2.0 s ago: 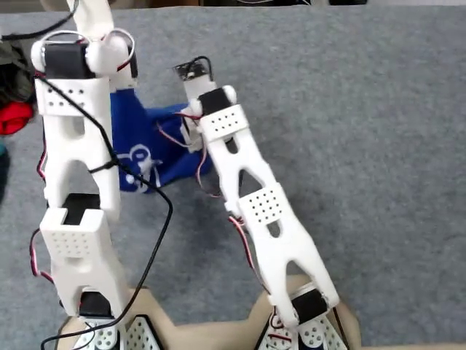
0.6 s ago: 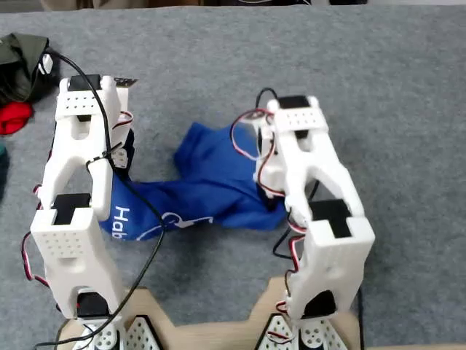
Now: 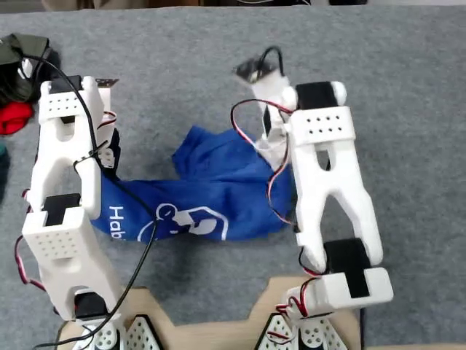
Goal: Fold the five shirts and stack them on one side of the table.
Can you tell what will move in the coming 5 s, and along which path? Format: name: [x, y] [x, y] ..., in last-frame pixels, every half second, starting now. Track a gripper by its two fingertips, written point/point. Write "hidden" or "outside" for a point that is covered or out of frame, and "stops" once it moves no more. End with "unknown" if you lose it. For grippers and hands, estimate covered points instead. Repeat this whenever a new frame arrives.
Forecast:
blue printed T-shirt: [204, 190] [199, 191] [197, 192] [195, 184] [198, 189] [192, 198] stops
left gripper: [105, 179]/[111, 179] [94, 178]/[100, 178] [92, 178]/[98, 178] [90, 171]/[96, 171] [102, 160]/[108, 160] [109, 169]/[115, 169] [103, 172]/[109, 172] [98, 171]/[104, 171] stops
right gripper: [279, 172]/[297, 162] [244, 151]/[263, 144] [231, 147]/[239, 144] [242, 124]/[249, 122] [269, 144]/[276, 141] [254, 180]/[261, 176] [250, 176]/[265, 168] [255, 156]/[275, 146] [254, 152]/[273, 145] [254, 157]/[271, 152] [253, 154]/[264, 151]

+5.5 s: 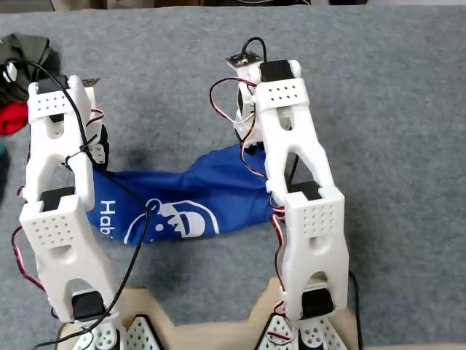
blue printed T-shirt: [192, 196] [186, 171] [182, 142] [183, 152] [183, 155] [181, 145] [179, 135] [176, 119] [186, 44] [229, 113] [233, 162]
left gripper: [98, 171]/[104, 171] [82, 139]/[87, 139] [75, 128]/[81, 128] [82, 145]/[115, 145] [86, 124]/[122, 112] [91, 101]/[114, 94] [96, 79]/[106, 76] [92, 59]/[98, 58] [49, 26]/[57, 25] [84, 115]/[92, 114] [72, 138]/[80, 138]
right gripper: [251, 152]/[258, 149] [258, 116]/[264, 114] [253, 77]/[260, 75] [240, 87]/[246, 85] [236, 101]/[242, 98] [235, 97]/[242, 94] [235, 93]/[241, 90] [246, 67]/[253, 64] [313, 0]/[326, 0] [321, 13]/[335, 10] [343, 75]/[357, 72]

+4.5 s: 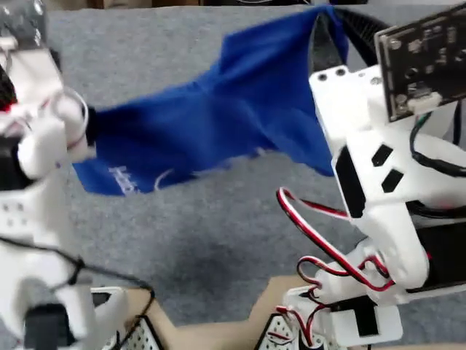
blue printed T-shirt: [229, 113] [233, 162] [235, 191] [224, 144] [222, 170] [222, 196] [222, 212] [215, 219] stops
left gripper: [84, 115]/[92, 114] [72, 138]/[80, 138] [71, 154]/[80, 154] [119, 138]/[126, 138] [147, 184]/[152, 185] [151, 231]/[157, 232] [146, 257]/[170, 269] [131, 237]/[166, 250] [133, 264]/[162, 277] stops
right gripper: [321, 13]/[335, 10] [343, 75]/[357, 72] [354, 119]/[366, 116] [317, 94]/[326, 91] [296, 153]/[303, 150] [285, 223]/[291, 219] [286, 240]/[305, 213] [278, 212]/[302, 188] [263, 199]/[286, 184] [290, 202]/[310, 191] [290, 213]/[310, 203]

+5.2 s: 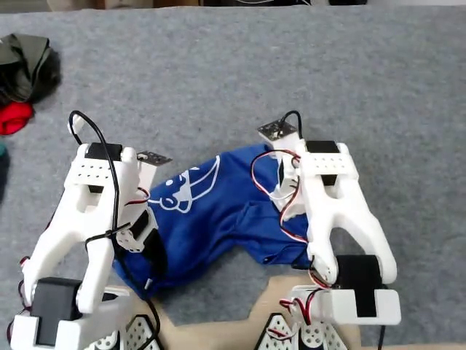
blue printed T-shirt: [215, 219] [215, 219] [215, 219] [215, 219] [215, 219] [215, 219] [215, 219] [215, 219] [215, 219] [219, 217] [224, 214]
left gripper: [133, 264]/[162, 277] [133, 264]/[162, 277] [133, 263]/[162, 276] [133, 263]/[162, 276] [133, 263]/[162, 276] [133, 263]/[162, 276] [133, 263]/[162, 276] [133, 263]/[162, 276] [133, 263]/[162, 276] [132, 264]/[161, 277] [140, 251]/[169, 264]
right gripper: [290, 217]/[310, 208] [294, 214]/[313, 205] [297, 212]/[316, 203] [296, 212]/[315, 203] [295, 213]/[314, 203] [293, 216]/[312, 206] [298, 212]/[314, 204] [298, 211]/[304, 208] [298, 204]/[305, 201] [302, 168]/[308, 165] [301, 138]/[307, 135]

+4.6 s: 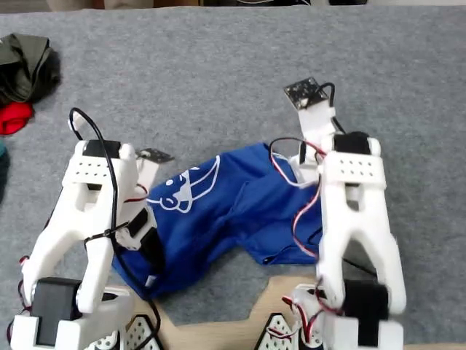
left gripper: [132, 260]/[161, 273] [142, 249]/[171, 261] [153, 232]/[183, 244] [156, 225]/[182, 235] [155, 224]/[175, 232] [156, 225]/[168, 230] [157, 227]/[168, 233] [150, 229]/[170, 239] [153, 227]/[159, 230] [149, 237]/[161, 242] [148, 231]/[157, 235]
right gripper: [302, 161]/[309, 158] [300, 132]/[307, 129] [298, 123]/[305, 120] stops

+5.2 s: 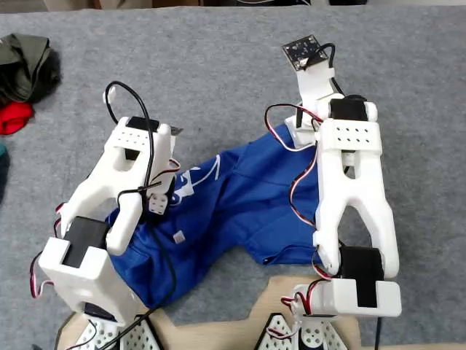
blue printed T-shirt: [226, 213] [227, 191] [231, 174] [235, 156] [234, 157] [232, 168] [232, 178] [231, 180] [234, 178] [241, 174] [248, 171]
left gripper: [148, 225]/[154, 227] [154, 148]/[161, 149] [137, 120]/[144, 120] [120, 92]/[127, 92] [109, 87]/[116, 87] [101, 106]/[108, 106] [102, 125]/[108, 125] [94, 117]/[101, 117] [69, 113]/[77, 113] [47, 113]/[56, 113] [34, 108]/[44, 106]
right gripper: [297, 125]/[304, 122] [330, 77]/[337, 75] [354, 57]/[363, 56] [379, 37]/[389, 36] [373, 55]/[383, 54] [358, 85]/[366, 84] [347, 116]/[355, 115] [350, 119]/[358, 118] [380, 93]/[390, 91] [427, 83]/[436, 81] [464, 91]/[465, 87]

